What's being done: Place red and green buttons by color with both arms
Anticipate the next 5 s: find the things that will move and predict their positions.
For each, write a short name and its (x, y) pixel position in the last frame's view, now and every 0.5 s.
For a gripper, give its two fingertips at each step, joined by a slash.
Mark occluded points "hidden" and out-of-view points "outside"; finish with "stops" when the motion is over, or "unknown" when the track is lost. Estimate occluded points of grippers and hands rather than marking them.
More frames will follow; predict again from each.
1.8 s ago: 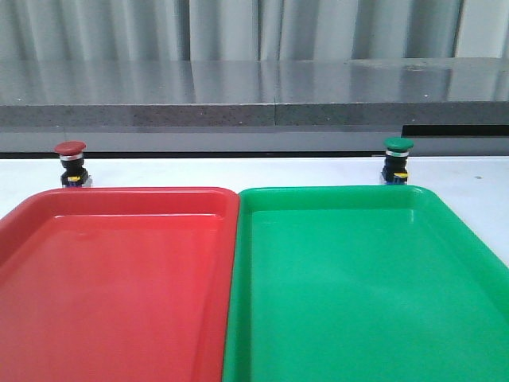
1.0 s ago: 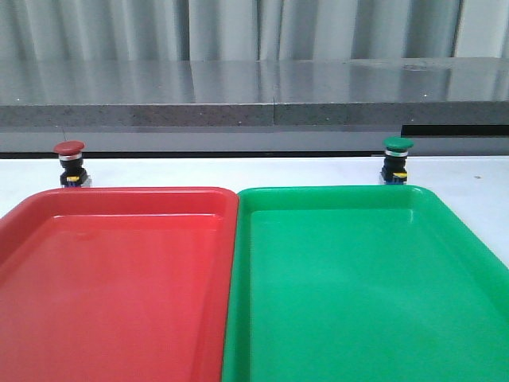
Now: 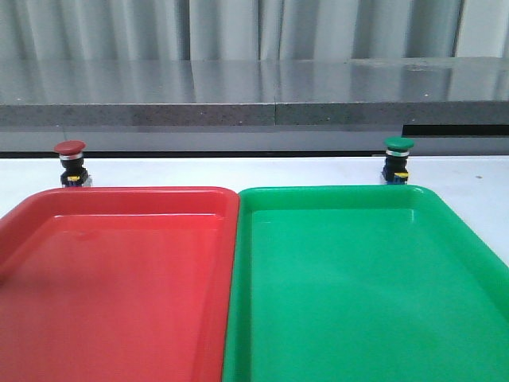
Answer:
red push button: (73, 166) (73, 166) (73, 166) (73, 166) (73, 166) (74, 166) (73, 153) (75, 135) (90, 160) (106, 205) (101, 216)
robot's left gripper: outside (13, 91)/(62, 89) (63, 129)/(106, 128) (75, 148)/(116, 147) (72, 152)/(112, 151) (78, 154)/(104, 154) (81, 154)/(101, 153) (72, 91)/(95, 88) (109, 147)/(134, 144) (108, 186)/(133, 181) (106, 201)/(132, 196)

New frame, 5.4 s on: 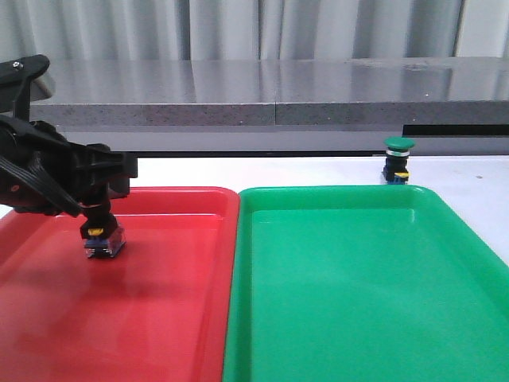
robot's left gripper: (103, 197)/(136, 191) (92, 170)/(140, 157) (49, 65)/(102, 53) outside outside stops

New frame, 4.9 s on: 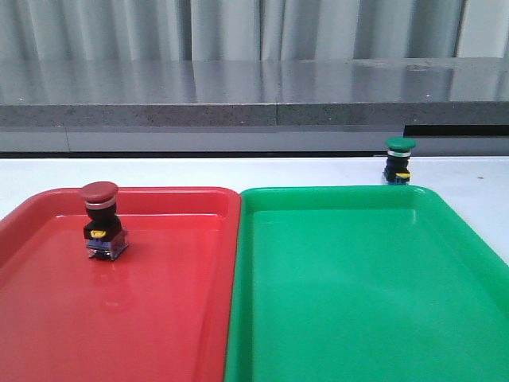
green push button: (397, 162) (397, 162) (397, 162) (397, 162) (397, 162) (397, 162) (399, 148) (404, 113) (367, 142) (341, 194) (350, 211)
robot's right gripper: outside outside outside (453, 85)/(499, 81) (399, 131)/(448, 125) (368, 140)/(411, 135) (376, 151)/(399, 148) (378, 92)/(404, 89) (317, 113)/(343, 109) (317, 177)/(345, 175) (323, 187)/(351, 185)

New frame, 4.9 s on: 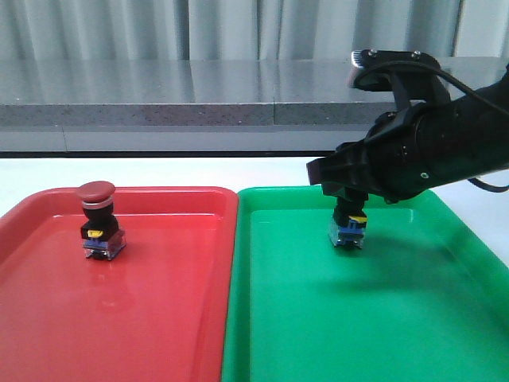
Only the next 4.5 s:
robot's right gripper: (323, 187)/(351, 185) (323, 188)/(351, 186) (312, 190)/(361, 186) (311, 159)/(363, 156) (347, 47)/(408, 51) (500, 9)/outside outside stops

